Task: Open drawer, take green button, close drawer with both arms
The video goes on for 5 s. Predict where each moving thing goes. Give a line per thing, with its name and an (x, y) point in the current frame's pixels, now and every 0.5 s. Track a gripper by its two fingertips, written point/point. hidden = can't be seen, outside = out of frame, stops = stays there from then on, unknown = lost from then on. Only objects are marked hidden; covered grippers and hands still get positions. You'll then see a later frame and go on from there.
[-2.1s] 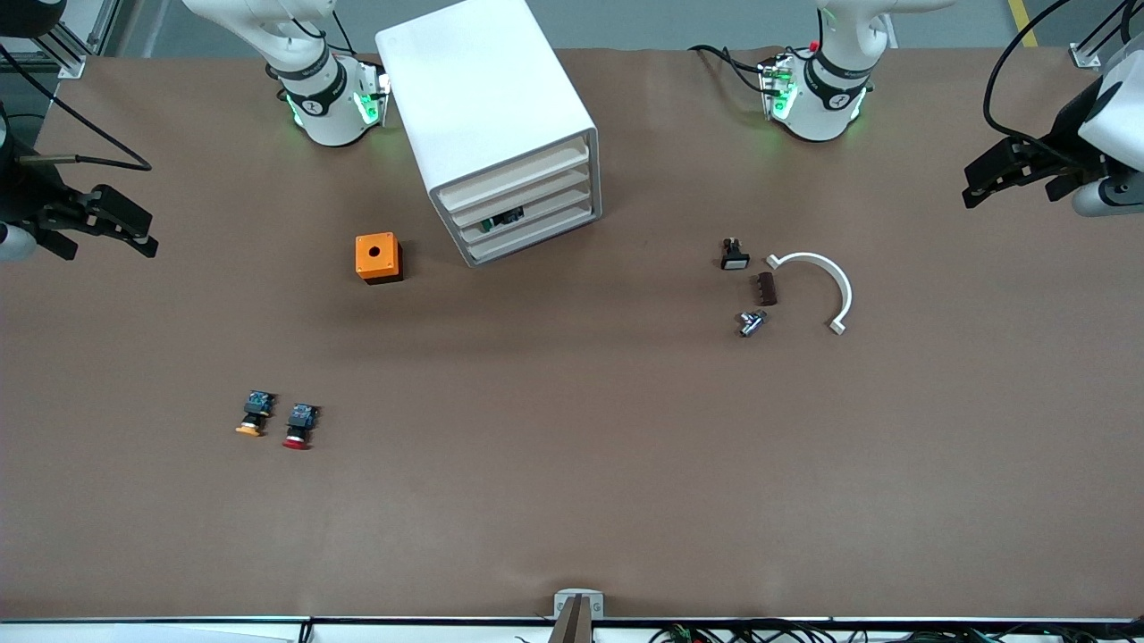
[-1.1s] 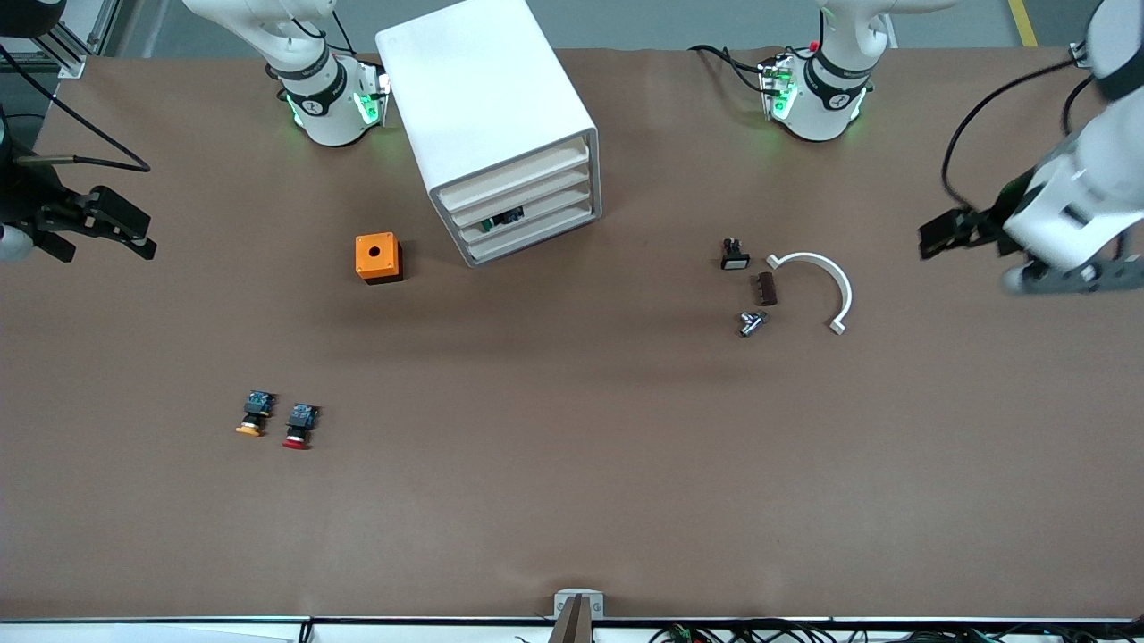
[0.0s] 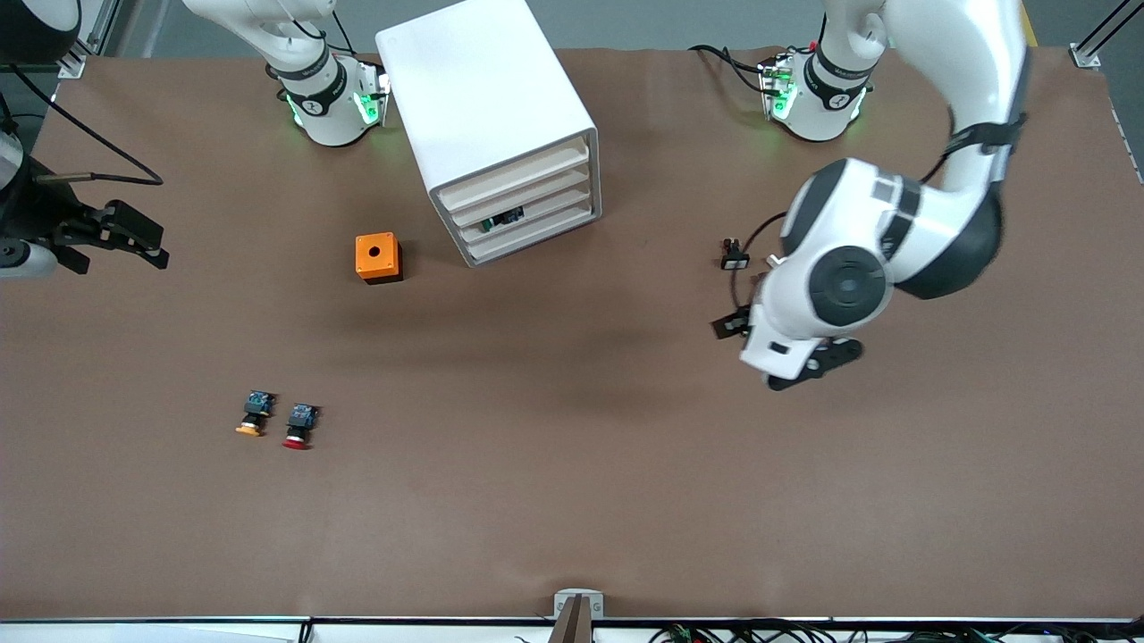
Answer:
green push button: (502, 220) (502, 220) (502, 220) (502, 220) (502, 220) (502, 220) (502, 220) (511, 237) (523, 260) (533, 280) (534, 284)
white drawer: (506, 177) (506, 177) (506, 177) (506, 177) (506, 177) (506, 177) (506, 177) (515, 193) (527, 216) (537, 235) (538, 239)
robot's left gripper: (727, 324)/(781, 301) (646, 304)/(686, 270) (598, 291)/(619, 246) (577, 275)/(581, 230) (552, 248)/(550, 212) (544, 221)/(539, 196) (547, 203)/(544, 191) (554, 213)/(552, 209) (575, 255)/(574, 251) (578, 269)/(577, 259) (601, 311)/(598, 277)
robot's right gripper: (90, 268)/(163, 263) (102, 290)/(173, 285) (132, 304)/(198, 306) (201, 307)/(258, 318) (247, 306)/(299, 323) (295, 295)/(344, 317) (353, 277)/(399, 307) (388, 274)/(430, 309) (416, 274)/(455, 311) (464, 274)/(497, 313) (497, 271)/(527, 310)

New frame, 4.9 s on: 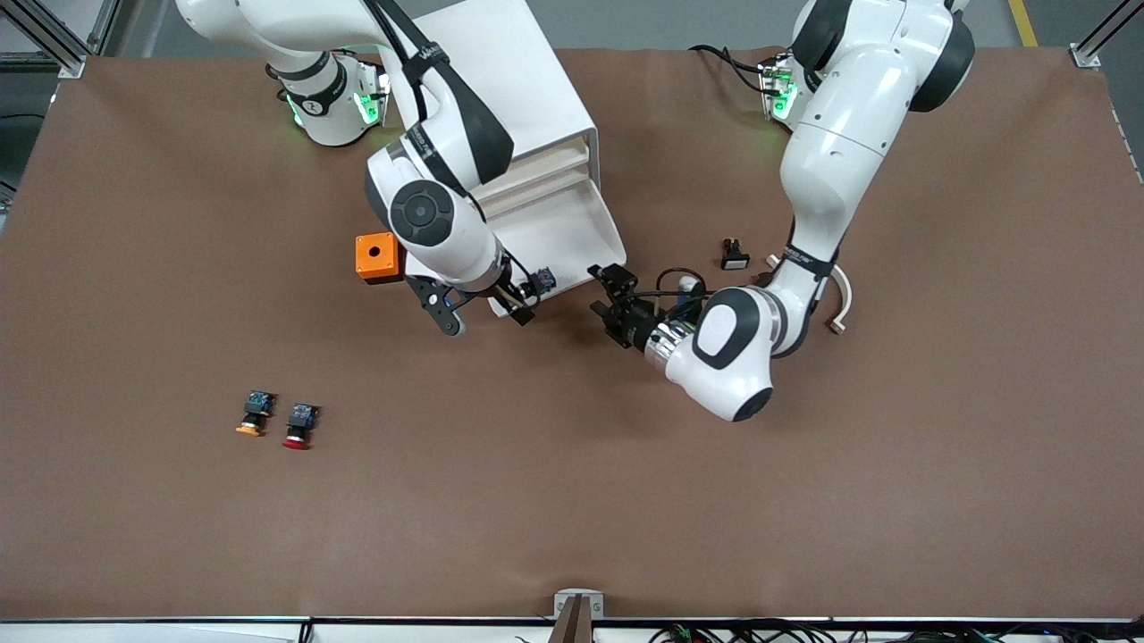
green push button: (534, 284) (533, 286) (528, 288) (524, 290) (493, 302) (427, 328) (352, 376) (345, 420) (340, 430) stops
white drawer: (538, 239) (538, 239) (538, 239) (538, 239) (538, 239) (538, 239) (538, 239) (538, 239) (538, 239) (527, 217) (509, 184)
robot's left gripper: (592, 302)/(589, 269) (633, 336)/(629, 295) (653, 348)/(651, 301) (719, 371)/(721, 321) (727, 378)/(746, 328) (705, 379)/(736, 335) (646, 360)/(690, 330) (571, 333)/(618, 315) (555, 313)/(599, 300) (537, 286)/(581, 275) (516, 250)/(560, 241)
robot's right gripper: (492, 272)/(523, 311) (510, 265)/(539, 301) (522, 263)/(547, 292) (529, 272)/(541, 286) (496, 283)/(510, 298) (424, 309)/(442, 321) (345, 359)/(366, 364) (338, 405)/(357, 408) (330, 419)/(349, 422) (319, 422)/(352, 427) (261, 430)/(309, 434)

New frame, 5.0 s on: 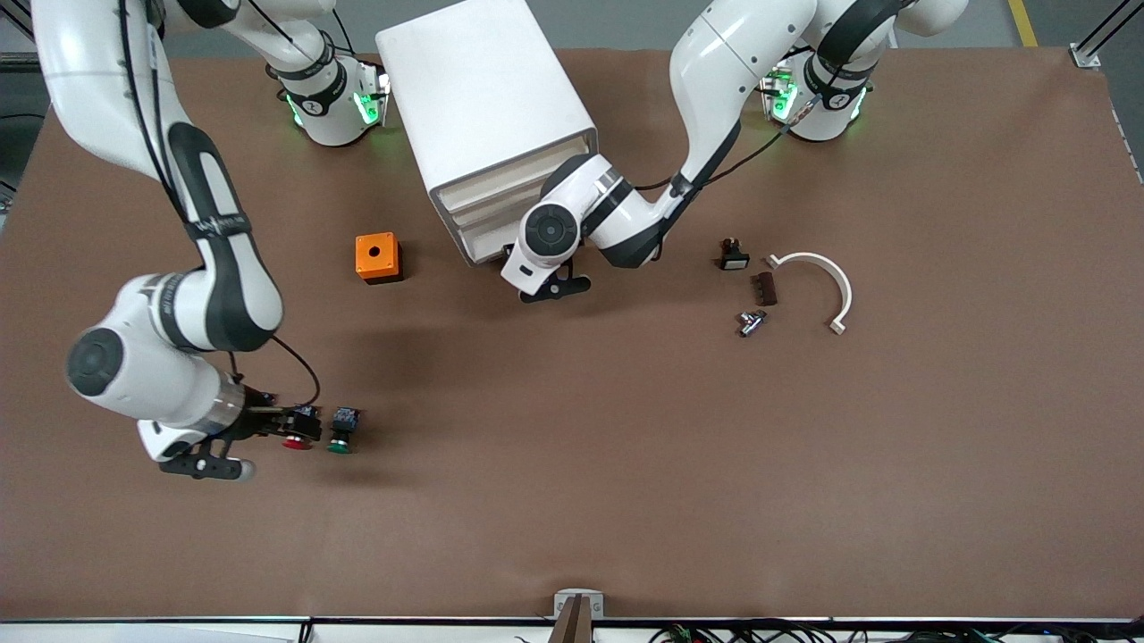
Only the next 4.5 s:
robot's left gripper: (517, 252)/(561, 243) (509, 239)/(551, 229) (563, 323)/(606, 305) (660, 383)/(706, 359) (795, 388)/(845, 364) (863, 353)/(925, 330) (934, 284)/(1008, 268) (989, 214)/(1070, 203) (983, 185)/(1063, 175) (972, 186)/(1052, 177)
robot's right gripper: (265, 430)/(313, 434) (173, 399)/(229, 400) (88, 324)/(152, 325) (87, 270)/(155, 275) (100, 266)/(167, 273) (83, 263)/(148, 273) (83, 261)/(149, 270) (79, 259)/(146, 267) (75, 258)/(142, 268) (69, 258)/(136, 268)

